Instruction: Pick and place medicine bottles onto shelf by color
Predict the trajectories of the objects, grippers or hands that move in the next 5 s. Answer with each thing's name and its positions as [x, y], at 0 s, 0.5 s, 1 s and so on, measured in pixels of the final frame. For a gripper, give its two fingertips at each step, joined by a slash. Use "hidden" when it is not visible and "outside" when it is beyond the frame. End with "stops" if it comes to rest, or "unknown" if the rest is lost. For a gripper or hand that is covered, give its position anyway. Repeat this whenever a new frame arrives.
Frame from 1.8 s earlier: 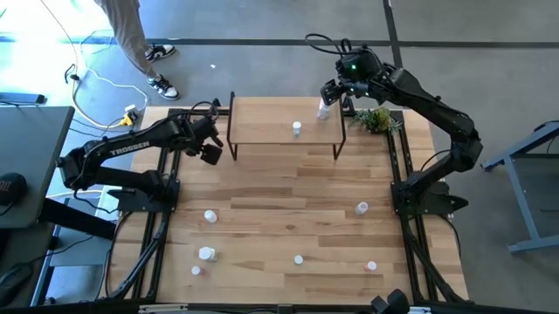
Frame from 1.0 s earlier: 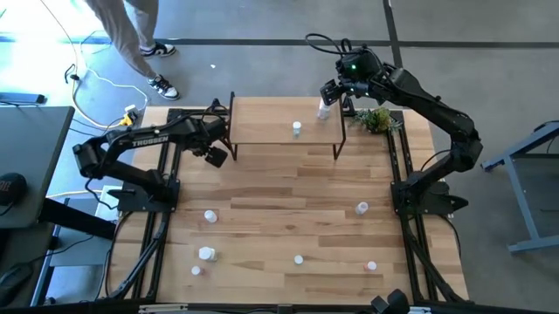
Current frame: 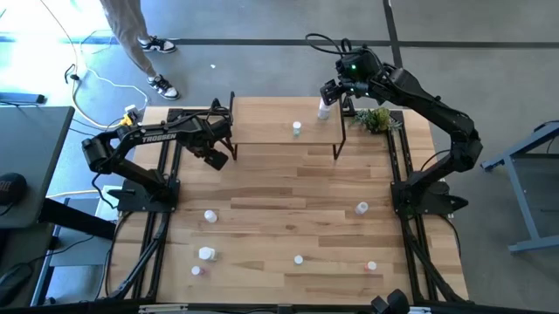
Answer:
robot's left gripper: [202, 153]/[208, 158] [204, 155]/[208, 157] [205, 158]/[208, 160] [199, 153]/[203, 155] [204, 130]/[208, 131] [215, 110]/[219, 112] [234, 114]/[236, 117] [240, 122]/[242, 125] [236, 122]/[238, 125] stops

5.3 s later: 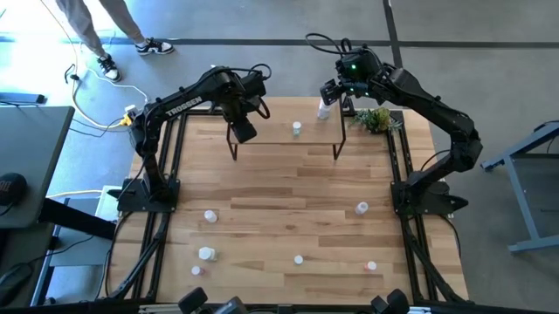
robot's left gripper: [238, 124]/[240, 129] [239, 123]/[241, 128] [239, 123]/[241, 127] [242, 120]/[245, 125] [244, 120]/[246, 124] [248, 116]/[250, 121] [254, 101]/[257, 106] [264, 109]/[266, 113] [254, 130]/[255, 134] [233, 155]/[233, 159] [228, 168]/[227, 172]
robot's right gripper: [325, 84]/[337, 78] [325, 84]/[337, 78] [325, 84]/[337, 79] [325, 84]/[337, 79] [325, 84]/[337, 79] [325, 85]/[337, 78] [325, 86]/[337, 80] [322, 104]/[332, 98] [312, 136]/[321, 128] [314, 174]/[324, 165] [326, 222]/[336, 214]

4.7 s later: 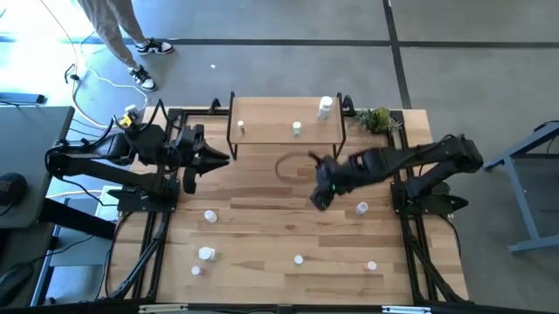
small red bottle with white cap: [370, 266] [370, 266] hidden hidden hidden hidden hidden hidden hidden [284, 180] [295, 126]
robot's left gripper: [230, 159]/[230, 163] [227, 170]/[226, 174] [227, 168]/[225, 174] [228, 165]/[225, 174] [227, 163]/[225, 172] [227, 163]/[225, 172] [227, 164]/[225, 173] [227, 164]/[225, 173] [228, 171]/[226, 180] [227, 168]/[227, 177] [227, 147]/[229, 155]
robot's right gripper: [316, 196]/[325, 187] [335, 235]/[346, 227] [362, 259]/[372, 250] [372, 267]/[383, 258] [368, 269]/[380, 261] [366, 268]/[377, 263] [369, 269]/[374, 267] [341, 263]/[347, 260] [302, 223]/[308, 220] [289, 177]/[294, 173] [292, 124]/[297, 120]

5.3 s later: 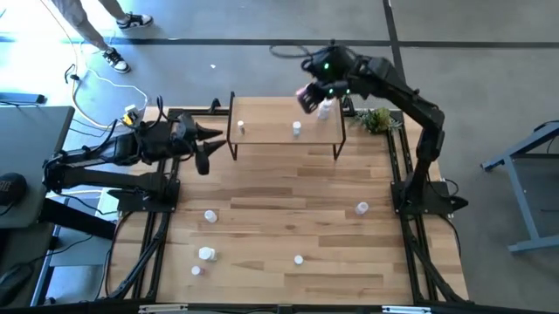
small red bottle with white cap: [301, 93] hidden hidden hidden hidden hidden hidden hidden hidden [326, 129] [326, 129]
robot's left gripper: [224, 133]/[227, 140] [216, 113]/[221, 120] [215, 111]/[220, 117] [216, 113]/[221, 120] [216, 113]/[221, 120] [216, 112]/[221, 119] [216, 112]/[221, 119] [215, 112]/[220, 118] [215, 111]/[220, 118] [211, 118]/[219, 127] [210, 153]/[214, 164]
robot's right gripper: [305, 93]/[310, 90] [326, 107]/[330, 104] [324, 125]/[328, 122] [332, 130]/[336, 126] [327, 127]/[331, 123] [325, 130]/[329, 126] [324, 130]/[330, 124] [324, 130]/[330, 123] [320, 123]/[326, 116] [319, 114]/[326, 107] [318, 100]/[326, 94]

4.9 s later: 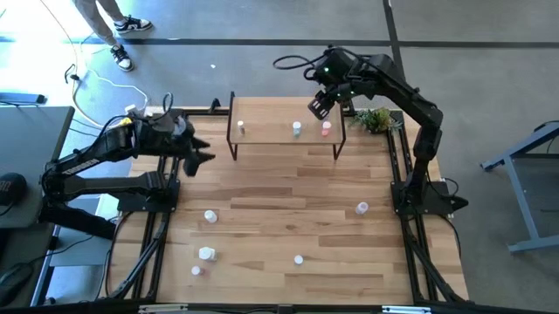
large white medicine bottle: [208, 254] [208, 254] [208, 254] [208, 254] [208, 254] [208, 254] [209, 250] [212, 242] [215, 233] [228, 195] [229, 134]
robot's left gripper: [211, 146]/[216, 156] [201, 170]/[206, 180] [198, 199]/[200, 211] [197, 221]/[195, 235] [204, 237]/[201, 252] [206, 245]/[203, 261] [209, 245]/[206, 260] [209, 247]/[207, 257] [215, 232]/[213, 243] [225, 193]/[225, 203] [223, 126]/[226, 137]
robot's right gripper: [318, 101]/[326, 94] [318, 105]/[326, 99] [316, 110]/[324, 105] stops

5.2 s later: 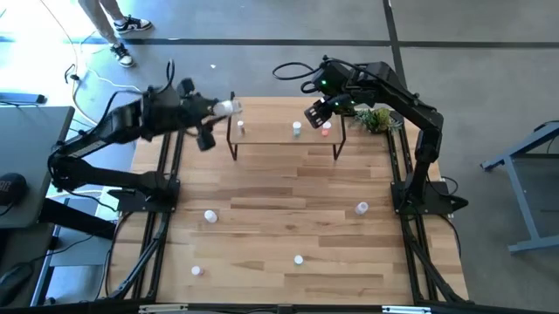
large white medicine bottle: [228, 108] [239, 98] [243, 100] [244, 106] stops
robot's left gripper: [223, 104]/[227, 116] [240, 84]/[242, 94] [243, 95]/[244, 104] [245, 101]/[245, 109] [245, 103]/[246, 111] [246, 100]/[248, 111] [244, 94]/[245, 106] [241, 95]/[244, 107] [245, 128]/[244, 140] [236, 152]/[233, 165] [229, 161]/[226, 175]
robot's right gripper: [317, 112]/[325, 107] [317, 112]/[325, 106] [316, 113]/[325, 108] [316, 113]/[324, 108] [316, 113]/[324, 108] [316, 113]/[325, 108] [316, 114]/[324, 109] [314, 121]/[321, 114] [304, 143]/[311, 135] [295, 172]/[301, 164] [302, 192]/[308, 182]

